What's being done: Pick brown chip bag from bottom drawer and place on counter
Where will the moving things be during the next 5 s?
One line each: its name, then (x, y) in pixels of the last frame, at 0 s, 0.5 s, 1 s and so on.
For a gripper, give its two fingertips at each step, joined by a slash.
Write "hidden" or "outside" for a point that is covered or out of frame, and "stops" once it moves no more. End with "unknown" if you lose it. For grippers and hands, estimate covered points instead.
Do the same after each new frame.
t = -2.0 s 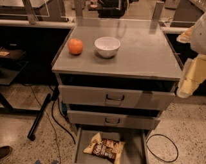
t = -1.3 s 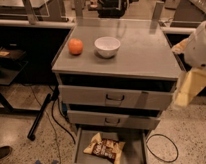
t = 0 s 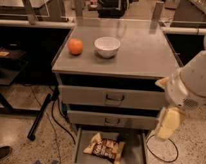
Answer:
robot gripper with yellow fingers: (159, 140)/(155, 83) (146, 156)/(143, 105) (142, 160)/(140, 111) (137, 163)/(136, 115) (126, 163)/(130, 123) (124, 163)/(129, 125) (123, 163)/(128, 127) (122, 160)/(128, 128) (121, 157)/(128, 128) (119, 162)/(126, 131) (117, 163)/(124, 133)

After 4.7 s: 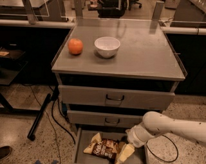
robot gripper with yellow fingers: (118, 163)/(126, 131) (116, 163)/(123, 135) (115, 163)/(120, 138) (112, 163)/(118, 140) (110, 163)/(115, 142) (109, 163)/(116, 139) (108, 163)/(116, 140) (106, 163)/(115, 141) (106, 163)/(114, 141) (105, 162)/(113, 141) (104, 161)/(113, 141)

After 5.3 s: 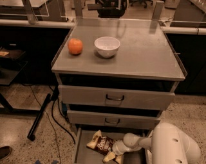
brown chip bag: (106, 147) (105, 147) (105, 147) (105, 147) (106, 148) (112, 147) (119, 143) (122, 144) (129, 146) (136, 146) (138, 143)
robot gripper with yellow fingers: (104, 161)/(113, 141) (105, 156)/(111, 146) (106, 154)/(110, 148) (106, 154)/(109, 149) (108, 154)/(110, 150) (114, 152)/(117, 148) (121, 150)/(123, 146) (124, 150)/(126, 147) (132, 153)/(134, 149) (139, 154)/(141, 150) (142, 152)/(144, 147)

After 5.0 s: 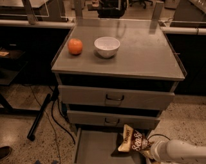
brown chip bag: (138, 143) (149, 136) (154, 133) (156, 129) (159, 118) (157, 118) (158, 111) (166, 92) (168, 82) (170, 71) (173, 58)
robot gripper with yellow fingers: (142, 152)/(144, 147) (154, 146)/(156, 142) (159, 144)/(161, 139) (161, 140)/(164, 135) (166, 130)/(169, 124) (164, 131)/(167, 125) (165, 125)/(168, 119) (174, 108)/(177, 100) (177, 99)/(180, 92) (178, 88)/(181, 81) (180, 74)/(182, 67)

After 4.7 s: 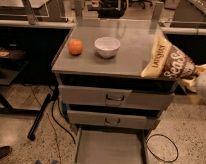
brown chip bag: (173, 64) (173, 55) (170, 45) (162, 34) (152, 34) (146, 42) (144, 45) stops
robot gripper with yellow fingers: (181, 81)/(183, 74) (179, 71)/(182, 64) (175, 60)/(178, 53) (166, 48)/(169, 42) (155, 47)/(159, 41) (150, 53)/(153, 47) (148, 55)/(151, 49) (147, 56)/(150, 50) (145, 58)/(150, 47) (142, 62)/(149, 44) (139, 65)/(149, 40)

